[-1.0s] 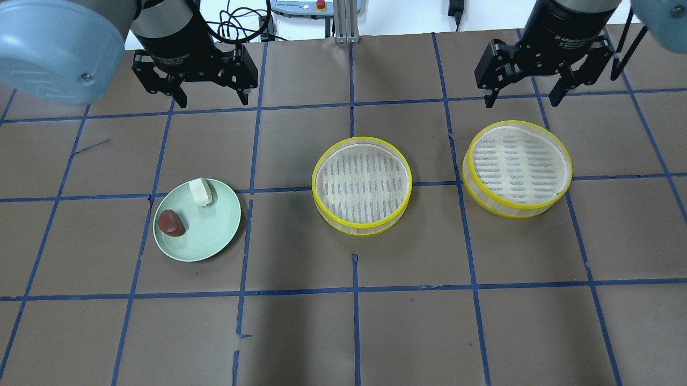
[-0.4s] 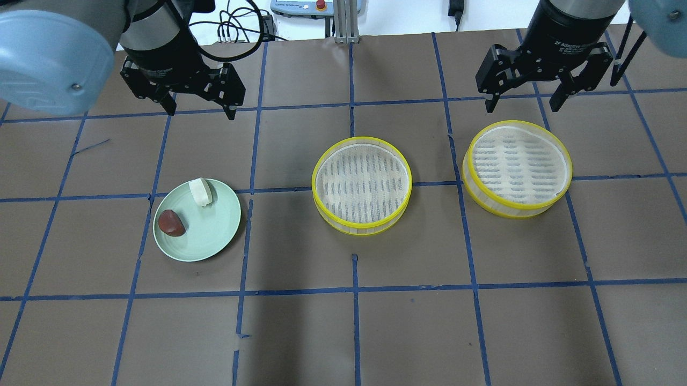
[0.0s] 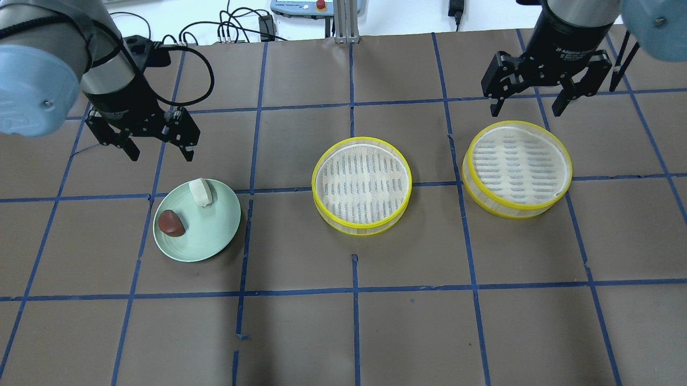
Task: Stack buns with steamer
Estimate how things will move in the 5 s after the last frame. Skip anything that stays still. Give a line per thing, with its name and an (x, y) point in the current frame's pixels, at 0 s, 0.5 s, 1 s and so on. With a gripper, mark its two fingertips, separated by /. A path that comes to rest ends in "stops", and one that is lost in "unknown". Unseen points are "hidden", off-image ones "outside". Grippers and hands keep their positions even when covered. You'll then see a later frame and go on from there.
white bun: (201, 192) (201, 192) (201, 192) (204, 190) (250, 173) (342, 167) (376, 183) (376, 183) (376, 183) hidden hidden
dark red bun: (171, 223) (171, 223) (171, 223) (171, 222) (173, 218) (173, 218) (173, 218) (173, 218) (173, 218) (173, 218) (202, 201)
yellow-rimmed steamer basket: (517, 168) (517, 168) (517, 168) (517, 168) (518, 168) (522, 168) (526, 167) (510, 140) (445, 114) (381, 137) (369, 148)
robot's left gripper: (141, 156)/(191, 156) (175, 189)/(213, 189) (182, 195)/(216, 195) (197, 193)/(204, 193) (243, 171)/(246, 170) (343, 169)/(347, 166) (330, 176)/(356, 161) (247, 173)/(288, 167) (175, 200)/(215, 204) (158, 209)/(194, 216) (173, 219)/(181, 220)
robot's right gripper: (495, 111)/(552, 111) (528, 101)/(576, 101) (558, 125)/(600, 122) (557, 159)/(596, 156) (556, 166)/(591, 165) (565, 168)/(576, 168) (570, 165)/(573, 164) (560, 134)/(564, 134) (498, 115)/(502, 116) (429, 140)/(433, 141) (411, 159)/(415, 159)

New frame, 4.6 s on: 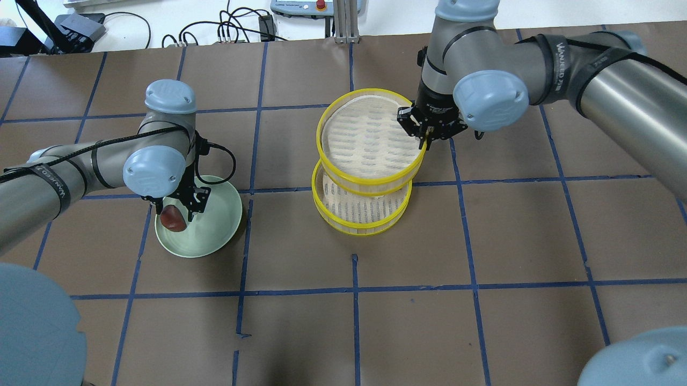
dark red bun: (173, 218) (207, 198) (241, 179) (278, 159) (319, 144) (340, 159) (353, 187) (341, 189) stops
yellow-rimmed steamer basket: (371, 140) (368, 149) (365, 157) (363, 164) (362, 166) (361, 170) stops
robot's left gripper: (159, 211)/(193, 218) (175, 218)/(180, 218) (212, 194)/(215, 194) (276, 157)/(279, 155) (316, 142)/(319, 140) (323, 146)/(330, 139) (307, 150)/(336, 120) (272, 111)/(311, 78) (212, 109)/(264, 96) (195, 115)/(250, 107) (195, 119)/(250, 112)
robot's right gripper: (423, 145)/(427, 145) (410, 160)/(414, 160) (411, 166)/(415, 166) (412, 169)/(416, 170) (411, 171)/(415, 171) (411, 178)/(414, 179) (409, 179)/(417, 179) (408, 149)/(447, 154) (479, 111)/(534, 115) (496, 114)/(558, 115) (493, 114)/(554, 115)

